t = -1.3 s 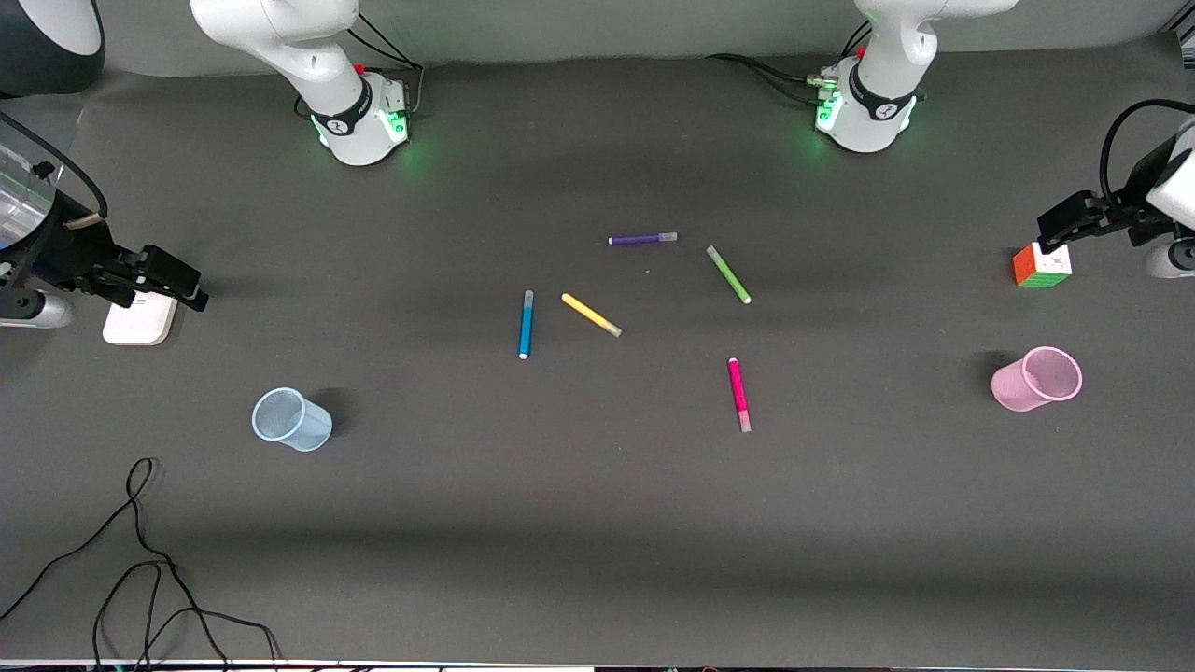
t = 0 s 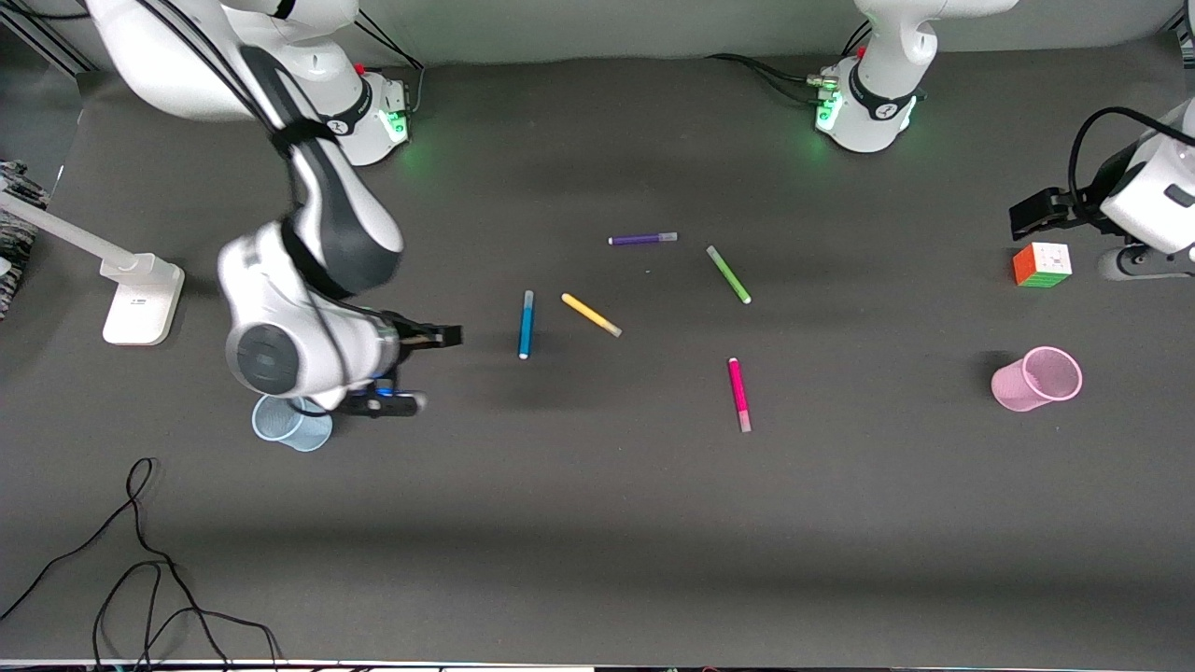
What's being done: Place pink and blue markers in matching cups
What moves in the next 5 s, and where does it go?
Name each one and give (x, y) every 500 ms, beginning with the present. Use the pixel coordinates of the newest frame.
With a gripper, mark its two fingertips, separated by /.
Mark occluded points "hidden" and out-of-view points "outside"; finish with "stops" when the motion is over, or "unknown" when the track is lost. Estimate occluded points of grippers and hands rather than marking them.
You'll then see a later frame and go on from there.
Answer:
blue marker: (527, 325) (527, 325) (527, 325) (527, 325) (529, 323) (492, 321) (364, 358) (308, 386) (263, 411) (263, 422) (266, 424)
pink marker: (739, 394) (739, 394) (739, 394) (739, 394) hidden hidden hidden hidden hidden (865, 342) (1013, 324)
robot's left gripper: (1017, 234)/(1097, 228) (1003, 239)/(1083, 234) (925, 289)/(997, 283) (785, 357)/(845, 352) (726, 369)/(777, 364) (722, 379)/(764, 375) (722, 379)/(755, 376) (728, 378)/(737, 377) (744, 371)/(754, 369) (856, 324)/(867, 325) (1025, 298)/(1037, 301)
robot's right gripper: (400, 332)/(454, 332) (473, 330)/(523, 334) (502, 338)/(544, 344) (511, 341)/(537, 345) (520, 343)/(529, 344) (484, 343)/(494, 344) (346, 376)/(358, 378) (244, 410)/(256, 410) (252, 431)/(264, 430) (249, 444)/(260, 443) (251, 445)/(263, 443)

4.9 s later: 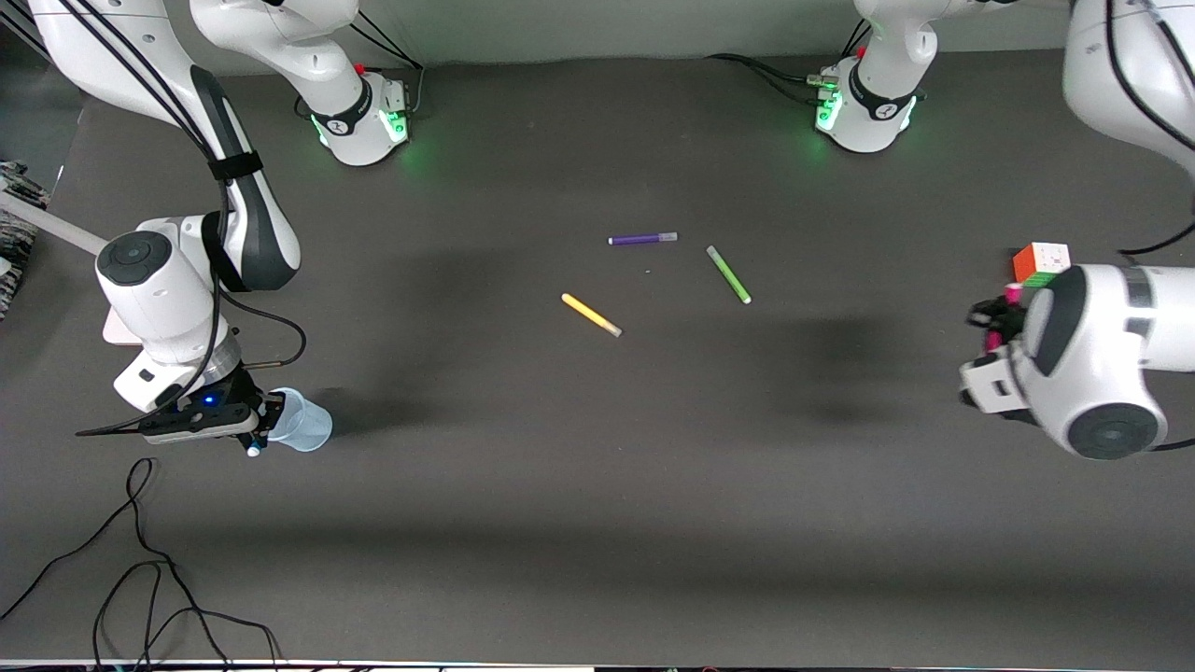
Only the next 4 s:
blue marker: (263, 424) (276, 424) (284, 423) stops
pink marker: (1001, 323) (1060, 326) (1064, 338) (1055, 353) (1045, 367) stops
robot's left gripper: (996, 304)/(1008, 307) (1077, 294)/(1089, 298) (1073, 309)/(1084, 313) (1065, 323)/(1076, 328) (1045, 323)/(1094, 342) (1044, 323)/(1109, 348) (986, 297)/(1060, 309) (974, 257)/(1052, 262) (1009, 243)/(1088, 244)
robot's right gripper: (251, 445)/(262, 444) (249, 444)/(267, 441) (225, 443)/(285, 434) (224, 443)/(286, 434) (222, 443)/(284, 434) (211, 433)/(275, 425) (206, 359)/(273, 351) (153, 261)/(225, 253) (148, 253)/(220, 245)

